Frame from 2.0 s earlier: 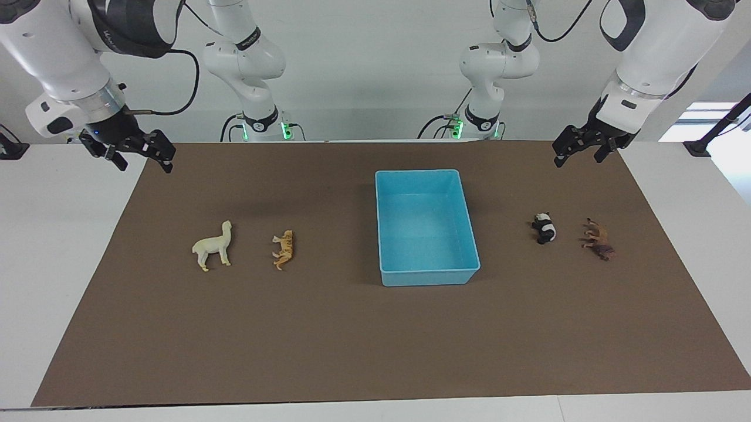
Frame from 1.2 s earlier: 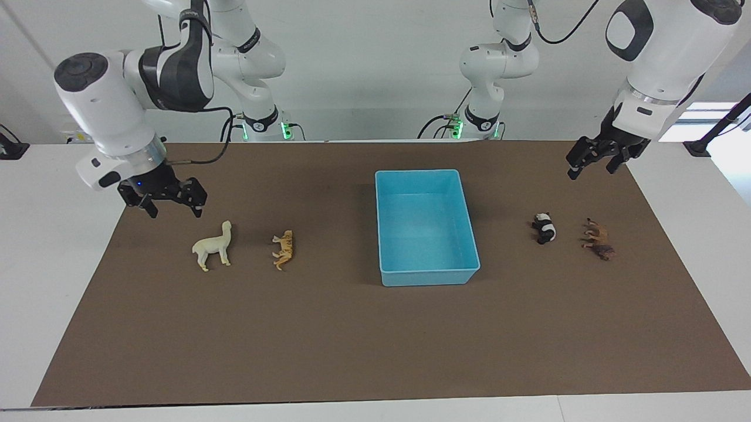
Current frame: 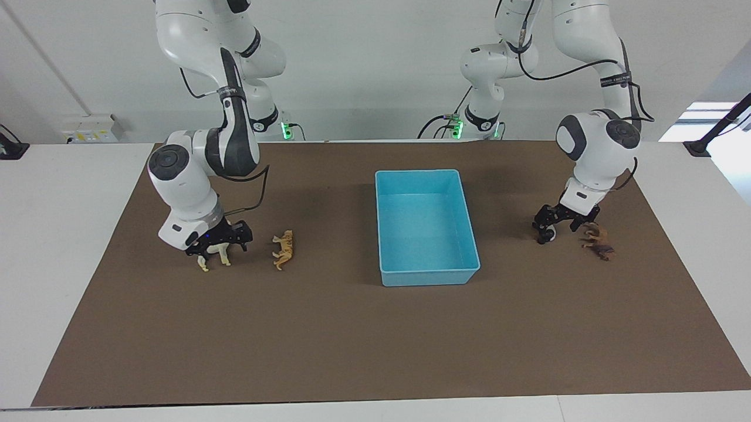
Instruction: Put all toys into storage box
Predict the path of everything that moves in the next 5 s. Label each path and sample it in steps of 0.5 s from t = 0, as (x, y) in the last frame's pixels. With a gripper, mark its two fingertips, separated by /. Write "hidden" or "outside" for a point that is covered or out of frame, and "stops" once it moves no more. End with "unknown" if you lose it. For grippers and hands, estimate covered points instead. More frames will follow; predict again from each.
cream toy llama: (214, 246) (214, 246) (214, 246) (214, 245) (215, 244) (206, 238) (229, 226) (309, 209) (388, 193) (423, 211) (433, 231)
black and white toy panda: (543, 229) (543, 229) (544, 229) (547, 228) (502, 219) (441, 211) (405, 229) (398, 234) stops
robot's left gripper: (543, 232)/(573, 230) (535, 232)/(563, 230) (534, 233)/(556, 231) (542, 234)/(555, 233) (499, 222)/(512, 219) (426, 210)/(440, 206) (432, 211)/(461, 203) (545, 219)/(578, 214) (579, 236)/(612, 235) (586, 242)/(618, 240) (585, 246)/(615, 245)
robot's right gripper: (208, 258)/(243, 250) (210, 262)/(244, 253) (214, 264)/(247, 255) (219, 265)/(237, 260) (221, 263)/(225, 263) (210, 260)/(214, 259) (220, 252)/(224, 252) (313, 233)/(317, 234) (389, 217)/(393, 217) (425, 208)/(433, 209) (383, 215)/(418, 219)

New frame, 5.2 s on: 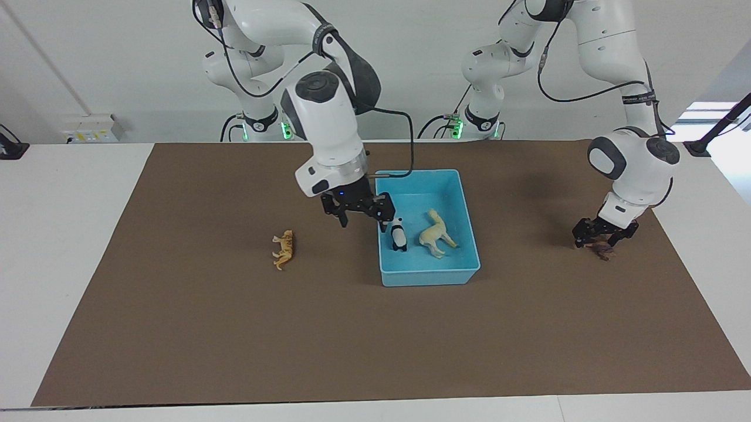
orange toy tiger: (283, 250) (283, 250) (283, 250) (283, 250) (283, 250) (282, 249) (279, 248) (279, 241) (388, 204) (432, 216) (424, 205)
brown toy lion: (597, 240) (597, 243) (597, 245) (565, 238) (491, 222) (445, 215) (449, 222) (449, 223) (449, 223) (449, 223) (442, 219)
robot's left gripper: (581, 246)/(611, 245) (577, 245)/(607, 244) (583, 246)/(603, 245) (572, 247)/(592, 244) (450, 221)/(470, 213) (429, 217)/(451, 208) (468, 205)/(497, 194) (541, 162)/(577, 158) (553, 159)/(589, 156) (560, 156)/(597, 154) (559, 155)/(596, 153)
robot's right gripper: (348, 225)/(384, 230) (278, 233)/(315, 232) (253, 237)/(287, 233) (258, 238)/(290, 234) (260, 241)/(291, 237) (267, 246)/(297, 243) (278, 248)/(289, 247) (276, 240)/(287, 239) (391, 204)/(402, 203) (404, 202)/(434, 200) (324, 216)/(362, 214)

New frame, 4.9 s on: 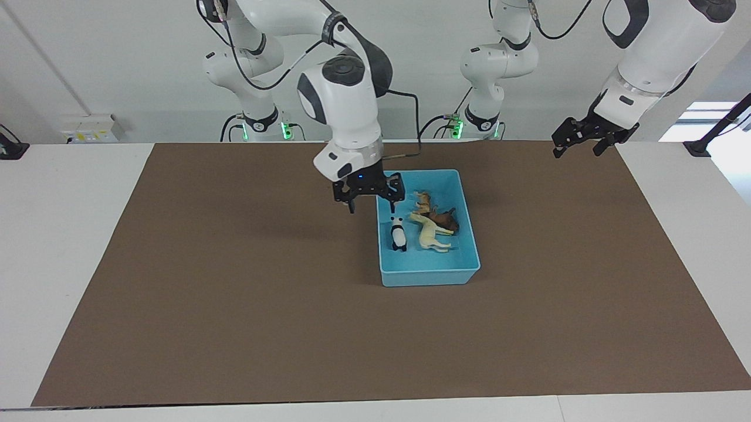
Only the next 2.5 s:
robot's right gripper: (350, 212)/(387, 212) (229, 203)/(272, 199) (147, 168)/(191, 167) (161, 170)/(202, 167) (156, 172)/(198, 170) (155, 173)/(198, 168)

